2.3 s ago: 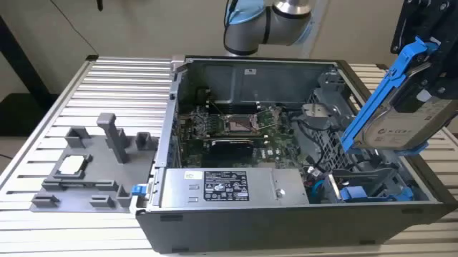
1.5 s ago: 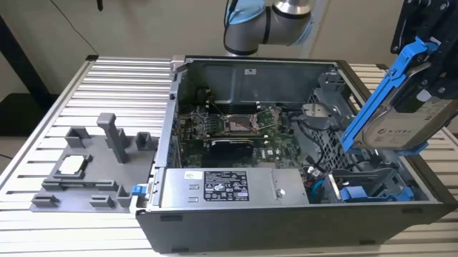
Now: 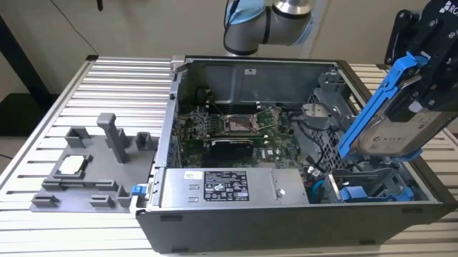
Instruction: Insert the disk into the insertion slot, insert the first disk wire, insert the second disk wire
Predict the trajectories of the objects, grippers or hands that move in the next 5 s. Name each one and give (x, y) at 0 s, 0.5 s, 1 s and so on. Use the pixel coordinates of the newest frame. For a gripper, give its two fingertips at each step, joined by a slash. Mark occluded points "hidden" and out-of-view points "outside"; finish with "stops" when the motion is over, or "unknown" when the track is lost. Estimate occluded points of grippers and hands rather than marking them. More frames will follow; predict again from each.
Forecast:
hard disk in blue caddy: (406, 112) (403, 117) (399, 123) (396, 127) (394, 130) (392, 133) (391, 137) (389, 141) (387, 146) (385, 150) (382, 155)
gripper: (386, 106)/(397, 119) (383, 111)/(393, 124) (380, 116)/(390, 129) (377, 121)/(386, 134) (376, 123)/(385, 136) (375, 125)/(384, 138) (374, 130)/(383, 142) (376, 134)/(385, 146) (377, 139)/(386, 151) (376, 144)/(384, 156) (372, 148)/(381, 160)

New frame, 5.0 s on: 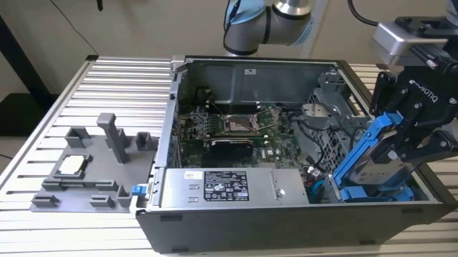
hard disk in blue caddy: (382, 155) (379, 161) (376, 166) (372, 172) (369, 178) (367, 182) (366, 185) (364, 189) stops
gripper: (372, 148)/(381, 160) (369, 151)/(378, 164) (367, 155)/(375, 168) (367, 155)/(375, 168) (366, 153)/(376, 170) (365, 151)/(378, 172) (365, 151)/(378, 172) (365, 151)/(377, 171) (365, 149)/(378, 170) (367, 147)/(380, 168) (369, 144)/(382, 165)

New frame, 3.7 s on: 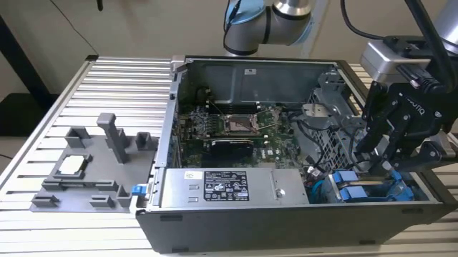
gripper: (365, 150)/(377, 171) (365, 149)/(378, 169) (368, 146)/(381, 166) (370, 144)/(383, 164) (377, 142)/(391, 163) (387, 140)/(401, 161) (390, 138)/(405, 158) (389, 134)/(404, 154) (389, 132)/(403, 152) (391, 130)/(405, 149) (390, 129)/(405, 148)

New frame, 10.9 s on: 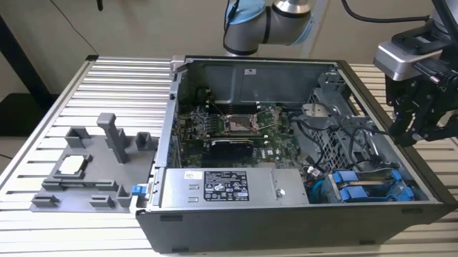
gripper: (397, 132)/(407, 142) (398, 132)/(409, 142) (398, 132)/(409, 142) (398, 131)/(409, 142) (399, 132)/(409, 141) (401, 134)/(406, 139) (401, 134)/(406, 139) (401, 134)/(406, 139) (399, 136)/(404, 140) (396, 138)/(400, 143) (393, 141)/(397, 145)

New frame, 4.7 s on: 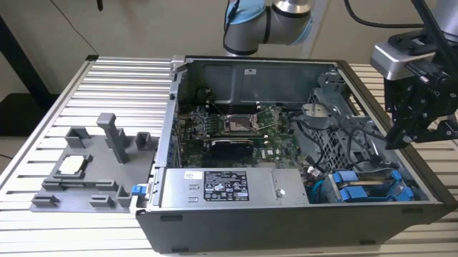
gripper: (394, 139)/(398, 144) (392, 141)/(396, 146) (389, 143)/(393, 147) (387, 144)/(390, 149) (386, 144)/(390, 149) (386, 144)/(390, 149) (385, 145)/(389, 149) (383, 146)/(387, 151) (383, 150)/(386, 155) stops

